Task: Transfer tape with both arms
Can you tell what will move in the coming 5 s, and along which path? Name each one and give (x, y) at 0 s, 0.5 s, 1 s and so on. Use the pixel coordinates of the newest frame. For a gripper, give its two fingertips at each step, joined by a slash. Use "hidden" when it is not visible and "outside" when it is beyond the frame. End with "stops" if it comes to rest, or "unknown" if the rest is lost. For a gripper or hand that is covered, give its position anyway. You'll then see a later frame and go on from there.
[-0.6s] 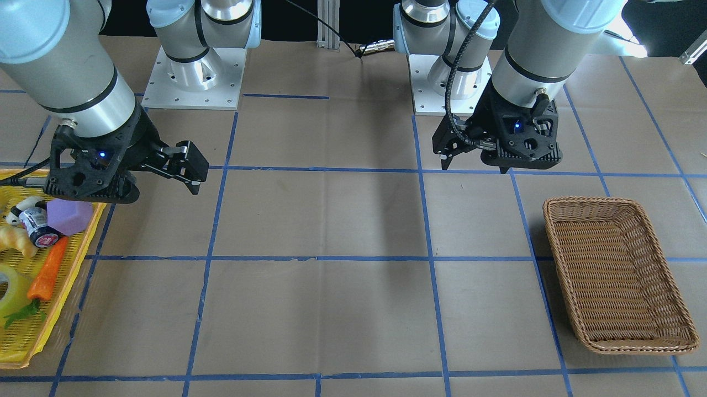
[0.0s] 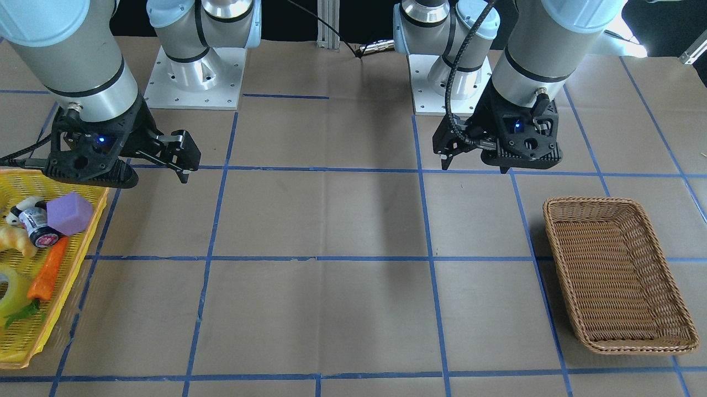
yellow tape roll: (4, 290) (4, 290) (4, 290) (4, 290) (4, 290) (3, 290) (2, 291) (46, 281) (118, 265) (202, 243) (296, 215)
robot's right gripper: (185, 177)/(126, 172) (180, 194)/(121, 196) (52, 219)/outside (11, 265)/outside (45, 272)/outside (38, 273)/(5, 283) (19, 275)/(8, 279) (8, 265)/outside (81, 242)/(69, 245) (241, 223)/(230, 224) (328, 204)/(319, 204)

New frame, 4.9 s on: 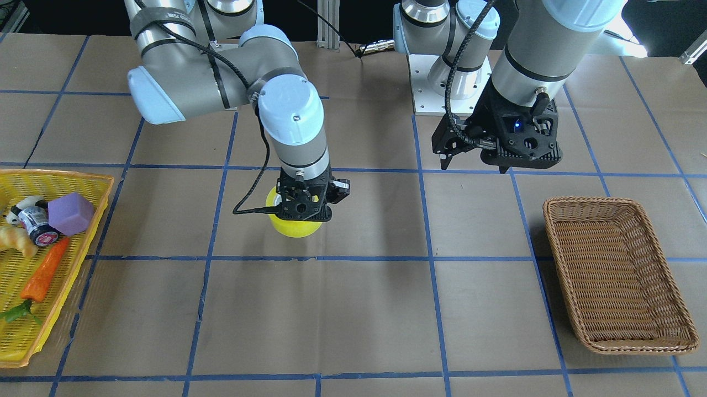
yellow tape roll: (295, 215) (303, 217) (311, 219) (318, 221) (318, 221) (322, 221) (383, 233) (444, 245) (509, 259) (590, 280) (615, 287)
robot's left gripper: (497, 169)/(445, 165) (491, 172)/(439, 168) (458, 192)/(411, 186) (387, 224)/(348, 215) (361, 233)/(324, 227) (353, 235)/(326, 228) (345, 235)/(336, 232) (400, 248)/(390, 246) (549, 264)/(538, 262) (636, 281)/(624, 278) (656, 291)/(621, 282)
robot's right gripper: (320, 205)/(311, 205) (338, 209)/(309, 208) (269, 222)/(217, 222) (232, 196)/(175, 195) (220, 191)/(162, 191) (200, 191)/(142, 193) (204, 189)/(146, 192) stops

